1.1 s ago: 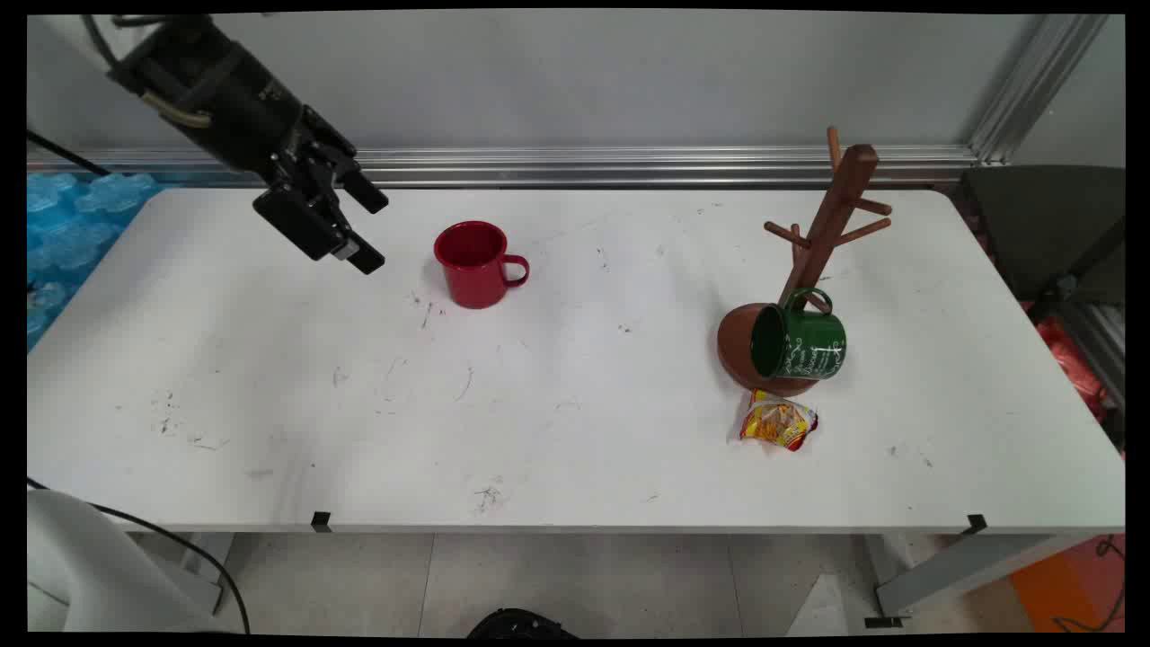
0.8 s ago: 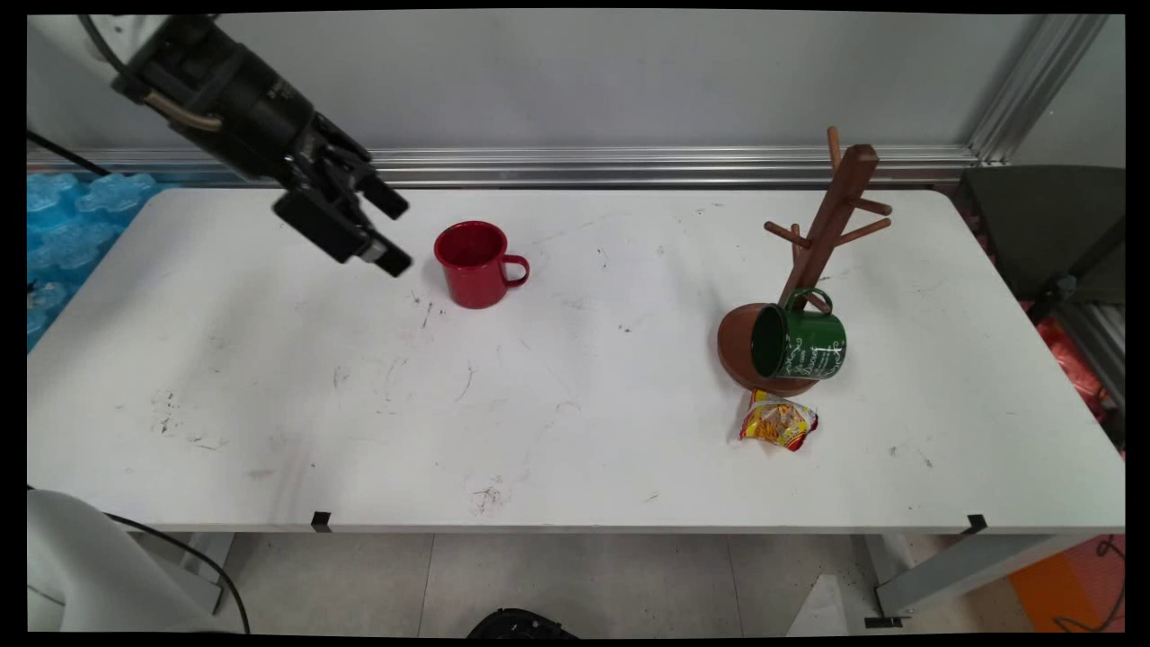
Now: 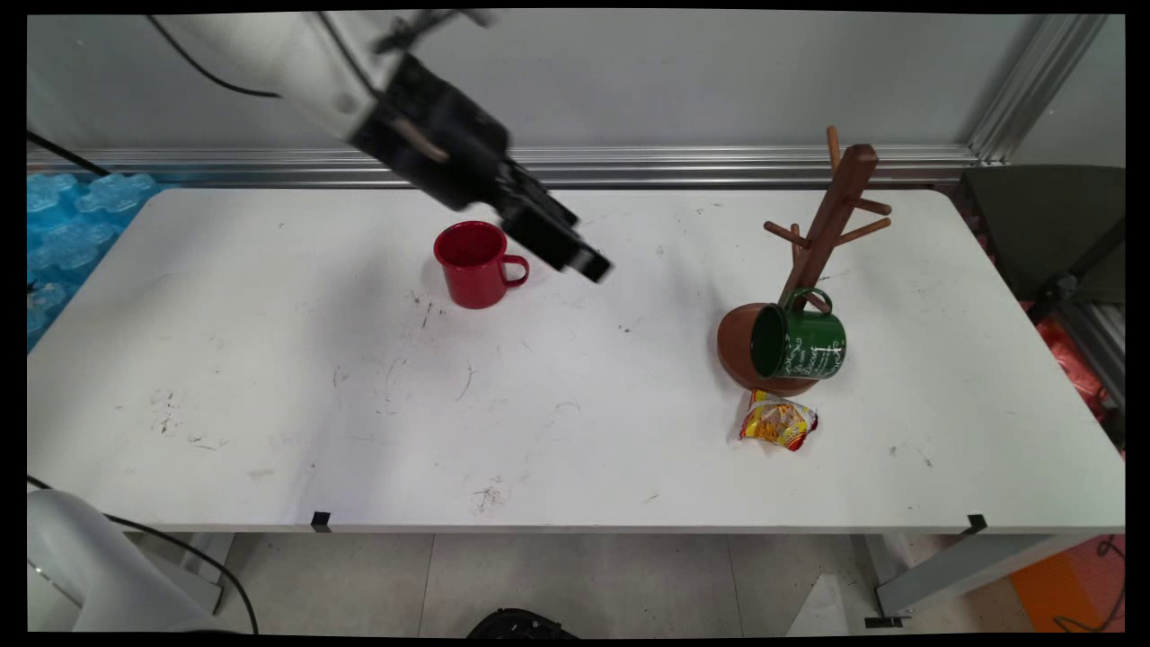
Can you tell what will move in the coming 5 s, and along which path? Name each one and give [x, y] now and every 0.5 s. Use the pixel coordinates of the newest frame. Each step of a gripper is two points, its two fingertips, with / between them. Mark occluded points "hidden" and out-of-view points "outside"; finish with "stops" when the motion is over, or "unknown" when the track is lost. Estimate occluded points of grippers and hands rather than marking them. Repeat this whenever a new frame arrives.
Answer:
robot gripper: [602, 273]/[573, 223] [709, 300]/[664, 256] [771, 326]/[727, 296] [799, 344]/[758, 318] [812, 356]/[774, 333] [822, 357]/[783, 334] [833, 357]/[792, 336] [831, 356]/[799, 340] [824, 355]/[806, 345] [827, 356]/[814, 349] [837, 360]/[824, 353]

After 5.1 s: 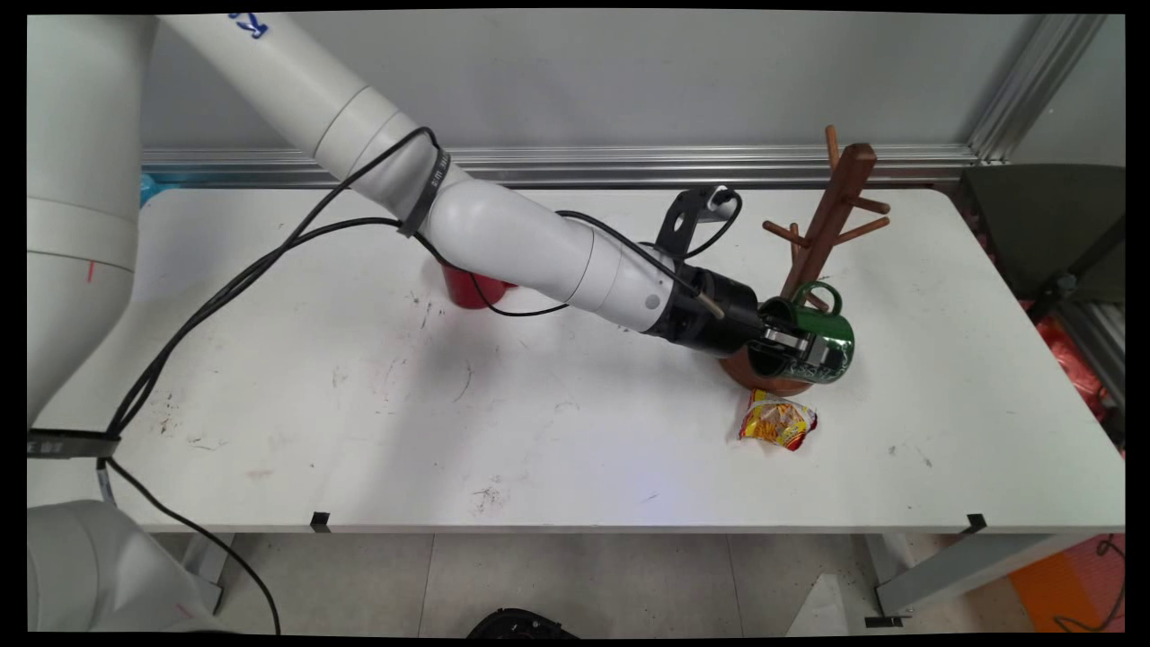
green mug: [807, 338] [808, 349] [777, 355] [726, 334] [664, 306] [589, 285] [519, 274] [480, 288] [463, 308] [462, 329] [464, 347]
robot gripper: [839, 361]/[827, 354] [842, 375]/[830, 367] [811, 387]/[800, 378] [755, 371]/[748, 362] [677, 347]/[675, 336] [590, 327]/[590, 316] [511, 315]/[513, 304] [470, 327]/[472, 316] [455, 345]/[456, 334] [456, 364]/[458, 353] [460, 377]/[462, 367]

